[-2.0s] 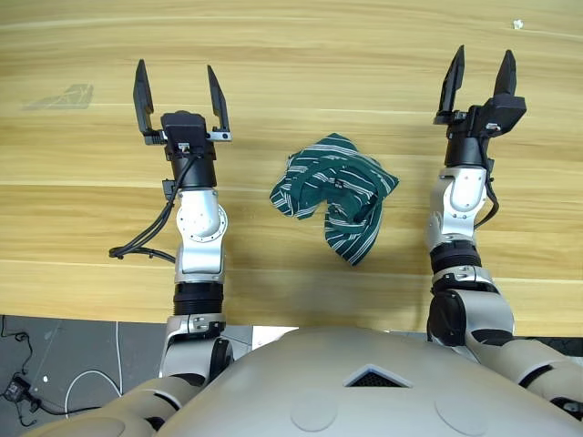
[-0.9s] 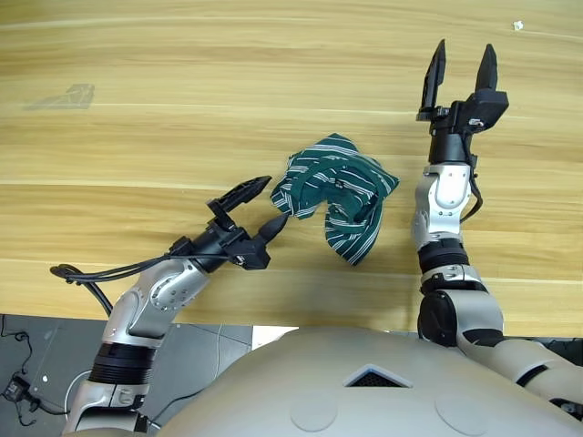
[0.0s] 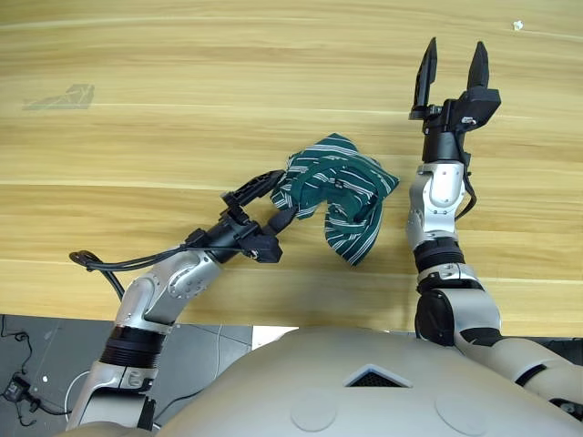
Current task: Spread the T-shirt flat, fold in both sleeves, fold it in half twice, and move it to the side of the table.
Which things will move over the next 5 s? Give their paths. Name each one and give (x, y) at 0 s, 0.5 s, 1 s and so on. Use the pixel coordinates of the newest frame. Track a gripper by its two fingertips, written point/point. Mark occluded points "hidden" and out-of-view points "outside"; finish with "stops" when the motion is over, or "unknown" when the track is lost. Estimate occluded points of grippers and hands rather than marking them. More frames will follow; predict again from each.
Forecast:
green striped T-shirt: (338, 189) (338, 189) (338, 189) (340, 188) (343, 184) (346, 180) (348, 184) (350, 189) (348, 182) (342, 150) (357, 110)
left gripper: (284, 170)/(297, 208) (294, 168)/(301, 198) (301, 179)/(302, 192) (313, 173)/(313, 177) (336, 138)/(336, 142) (359, 103)/(360, 108) (373, 117)/(373, 123) (386, 132)/(387, 137) (380, 114)/(380, 120) (354, 24)/(355, 29) (303, 1)/(304, 2)
right gripper: (435, 36)/(480, 41) (432, 39)/(477, 43) (430, 40)/(474, 43) (416, 74)/(458, 73) (383, 161)/(417, 148) (351, 249)/(377, 224) (348, 236)/(376, 219) (346, 224)/(375, 214) (350, 218)/(365, 216) (373, 222)/(380, 216) (468, 100)/(470, 93)

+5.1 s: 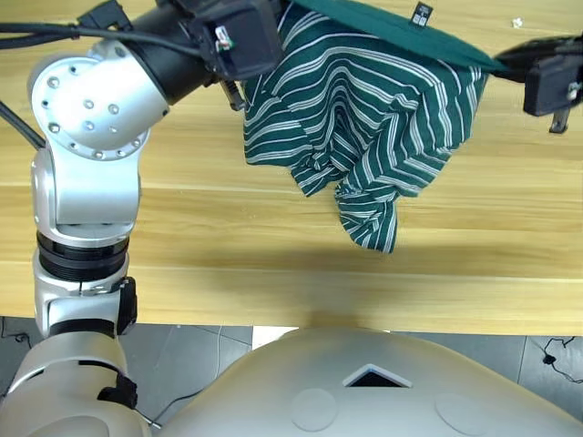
green striped T-shirt: (361, 102) (359, 75) (354, 74) (342, 130) (343, 19) (346, 78) (340, 121) (334, 184) (334, 187) (334, 187) (333, 178)
left gripper: (291, 0)/(293, 0) outside outside (261, 100)/(261, 105) outside (311, 165)/(312, 169) (277, 168)/(277, 174) (261, 231)/(254, 251) (260, 191)/(251, 233) (258, 165)/(264, 217) (225, 147)/(237, 200)
right gripper: (490, 69)/(492, 62) outside outside (463, 86)/(465, 79) outside (396, 139)/(396, 133) (399, 180)/(400, 173) (390, 274)/(388, 257) (404, 276)/(400, 245) (413, 221)/(414, 194) (431, 206)/(435, 178)

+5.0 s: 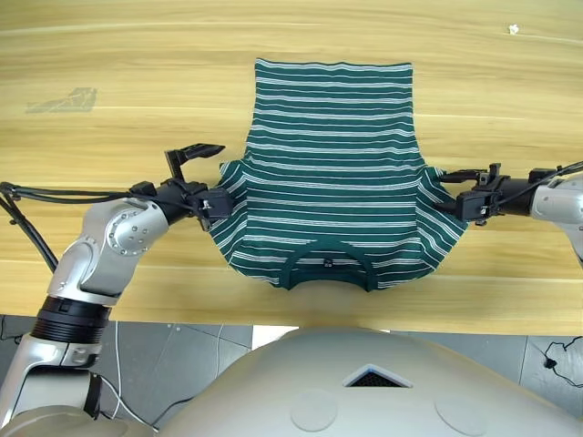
left gripper: (225, 147)/(237, 200) (163, 77)/(204, 149) (120, 51)/(183, 119) (155, 174)/(206, 171) (192, 205)/(226, 203) (189, 200)/(202, 198) (199, 199)/(203, 198) (226, 198)/(230, 198) (253, 196)/(257, 198) (275, 205)/(279, 207) (288, 216)/(293, 219)
right gripper: (431, 206)/(435, 178) (439, 168)/(449, 135) (467, 112)/(484, 81) (552, 7)/(581, 0) (554, 6)/(581, 3) (539, 34)/(581, 20) (532, 35)/(579, 19) (521, 40)/(568, 24) (511, 46)/(557, 30) (506, 50)/(550, 34) (504, 54)/(548, 38)

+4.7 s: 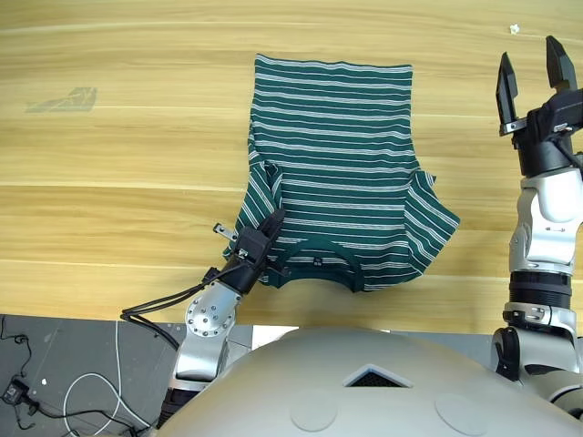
left gripper: (281, 208)/(284, 210) (292, 220)/(299, 225) (280, 201)/(298, 215) (167, 148)/(193, 152) (107, 131)/(134, 126) (120, 138)/(147, 134) (138, 141)/(165, 138) (158, 145)/(186, 144) (164, 147)/(190, 147) (166, 148)/(192, 147) (191, 188)/(205, 194)
right gripper: (506, 52)/(549, 36) (504, 55)/(547, 40) (483, 81)/(519, 66) (466, 167)/(488, 156) (458, 217)/(469, 209) (455, 212)/(460, 208) (428, 208)/(431, 205) (382, 209)/(384, 206) (369, 219)/(372, 217) (363, 221)/(366, 218) (399, 238)/(401, 226)

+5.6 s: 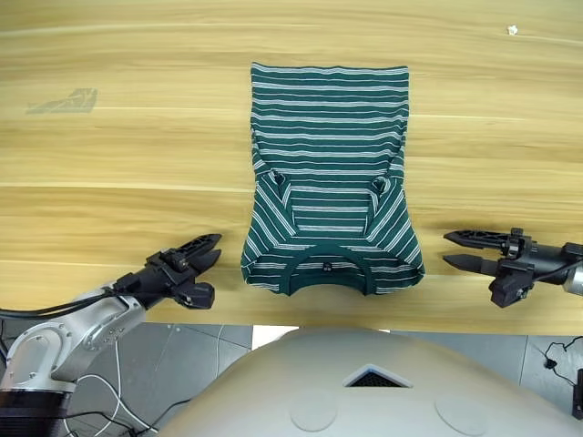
green striped T-shirt: (330, 179) (330, 179) (329, 180) (333, 195) (342, 205) (343, 177) (343, 154) (342, 150) (340, 147) (342, 147) (357, 160)
left gripper: (221, 235)/(220, 250) (242, 243)/(241, 255) (255, 253)/(254, 260) (249, 260)/(248, 264) (242, 234)/(240, 238) (247, 160)/(246, 165) (245, 94)/(249, 100) (213, 61)/(237, 68) (181, 27)/(225, 35) (157, 0)/(216, 12) (166, 1)/(221, 27)
right gripper: (443, 258)/(444, 237) (425, 265)/(422, 249) (412, 265)/(408, 256) (424, 270)/(422, 263) (448, 252)/(447, 243) (450, 164)/(451, 155) (450, 95)/(452, 84) (437, 101)/(439, 81) (425, 106)/(427, 79) (417, 123)/(419, 88) (432, 180)/(431, 143)

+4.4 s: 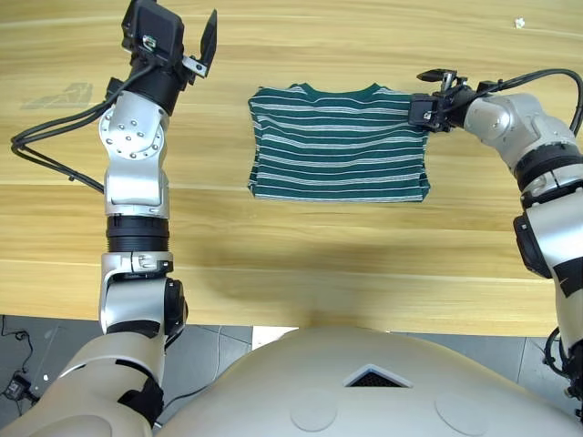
green striped T-shirt: (339, 144) (354, 158) (356, 174) (339, 181) (329, 173) (330, 174) (330, 175) (331, 175) (331, 176) (330, 185) (327, 202)
left gripper: (155, 0)/(215, 9) (164, 1)/(220, 24) (183, 20)/(234, 49) (207, 51)/(255, 78) (223, 79)/(261, 107) (246, 132)/(264, 160) (268, 185)/(267, 214) (277, 213)/(271, 235) (279, 223)/(275, 235) (272, 240)/(270, 246) (257, 244)/(256, 249)
right gripper: (414, 111)/(416, 76) (429, 169)/(428, 132) (421, 221)/(416, 185) (380, 244)/(373, 212) (362, 242)/(356, 210) (375, 249)/(370, 219) (388, 257)/(385, 228) (391, 252)/(388, 231) (386, 244)/(383, 234) (391, 249)/(390, 244) (406, 238)/(406, 232)

